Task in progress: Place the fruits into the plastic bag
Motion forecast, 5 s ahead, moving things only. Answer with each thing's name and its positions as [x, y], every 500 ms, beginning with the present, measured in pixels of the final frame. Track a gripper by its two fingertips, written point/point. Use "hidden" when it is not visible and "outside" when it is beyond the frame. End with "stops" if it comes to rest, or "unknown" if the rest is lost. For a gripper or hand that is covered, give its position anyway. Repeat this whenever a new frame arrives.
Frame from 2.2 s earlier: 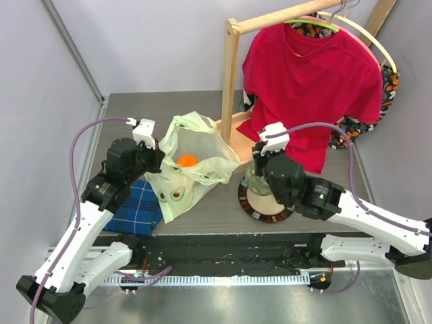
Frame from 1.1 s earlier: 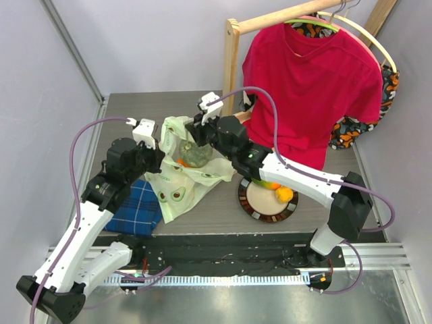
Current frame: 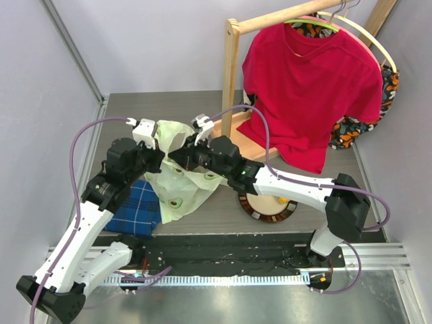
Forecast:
light green plastic bag: [186, 171] [186, 179] stops
yellow fruit: [284, 194] [284, 194] [284, 194] [284, 194] [284, 194] [284, 194] [283, 193] [274, 185] [264, 176] [210, 162] [181, 176]
robot's right gripper: [170, 154]/[171, 153] [179, 167]/[180, 166] [176, 166]/[191, 159] [203, 158]/[223, 148] [259, 167]/[283, 167] [278, 187]/[301, 191] [277, 194]/[296, 198] [277, 193]/[294, 197] [255, 173]/[272, 174] [201, 167]/[215, 161] [177, 187]/[190, 180]

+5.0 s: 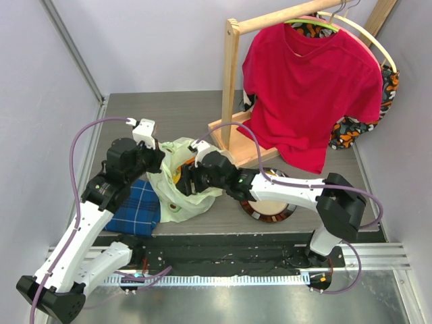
green-orange mango: hidden hidden hidden hidden hidden [265, 180] [266, 181] [268, 187] [269, 191] [268, 192] [258, 192]
robot's right gripper: [176, 187]/[189, 180] [168, 189]/[180, 181] [168, 196]/[181, 184] [170, 191]/[185, 178] [197, 168]/[216, 156] [251, 164]/[272, 160] [251, 176]/[272, 169] [254, 180]/[268, 175] [254, 180]/[267, 176] [253, 190]/[272, 184] [258, 192]/[272, 188]

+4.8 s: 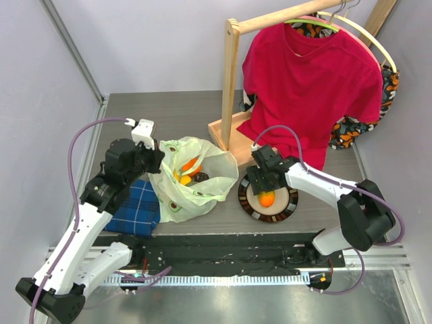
light green plastic bag: [190, 178] [189, 179] [189, 179] [187, 181] [187, 181] [186, 186] [186, 198] stops
green-orange mango: [266, 194] [239, 188] [212, 183] [193, 182] [180, 173] [180, 177] [188, 188] [195, 191] [206, 196] [219, 199] [219, 197]
orange: [192, 167] [191, 167] [191, 167] [189, 170] [192, 168] [192, 172] hidden hidden [190, 181] stops
dark brown fruit: [200, 178] hidden hidden hidden [199, 177] [198, 181] [200, 196] [201, 196] hidden hidden hidden
robot's right gripper: [256, 192]/[273, 187] [247, 179]/[261, 175] [203, 175]/[216, 168] [180, 185]/[191, 176] [168, 169]/[180, 162] [173, 177]/[186, 170] [171, 193]/[188, 182] [177, 178]/[197, 164] [194, 190]/[213, 178] [202, 196]/[222, 186] [196, 184]/[216, 175]

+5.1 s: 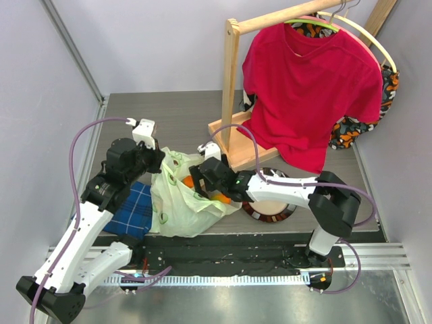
light green plastic bag: [188, 195] [190, 192] [201, 179] [212, 166] [211, 165] [211, 165] [207, 164] stops
green melon: hidden hidden hidden [198, 175] [197, 175] [197, 175] [195, 174] [187, 172] [187, 174] stops
yellow fruit: hidden hidden [192, 173] [198, 162] [196, 162] [196, 162] [194, 161] [189, 161] [187, 163] [188, 166] [190, 166]
green-orange mango: [218, 197] [220, 196] [227, 192] [235, 189] [235, 188] [235, 188] [232, 186] hidden hidden hidden hidden
orange: [191, 182] [195, 177] [206, 172] [220, 161] [219, 162] [219, 162] [217, 164] [217, 166] hidden hidden hidden
dark brown fruit: hidden hidden [214, 184] [225, 178] [225, 178] [225, 178] hidden hidden hidden hidden hidden
robot's left gripper: [163, 153]/[164, 153] [163, 153]/[164, 153] [167, 138]/[167, 138] [165, 141]/[188, 145] [177, 185]/[194, 184] [199, 196]/[213, 193] [198, 188]/[198, 188] [191, 188]/[192, 187] [189, 189]/[189, 188] [188, 183]/[188, 183] [188, 182]/[188, 182]
robot's right gripper: [196, 182]/[216, 174] [207, 161]/[208, 161] [225, 145]/[225, 145] [229, 158]/[229, 158] [226, 158]/[226, 158] [225, 158]/[225, 158] [213, 175]/[230, 165] [205, 193]/[218, 175] [215, 178]/[226, 166] [218, 182]/[231, 166] [230, 174]/[238, 165]

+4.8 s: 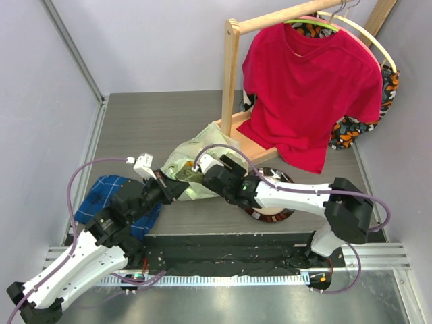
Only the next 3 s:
light green plastic bag: [205, 165] [206, 162] [187, 141] [172, 137] [175, 142] [176, 148] [175, 153]
yellow fruit: [190, 166] hidden hidden hidden [188, 152] stops
robot's left gripper: [188, 182]/[188, 182] [188, 172]/[188, 172] [169, 111]/[169, 111] [142, 91]/[142, 91] [145, 91]/[145, 91] [142, 107]/[150, 99] [113, 112]/[136, 107]
robot's right gripper: [222, 181]/[234, 166] [236, 164]/[236, 164] [227, 121]/[227, 121] [214, 125]/[214, 125] [209, 111]/[209, 111] [205, 118]/[211, 116] [214, 128]/[236, 117]

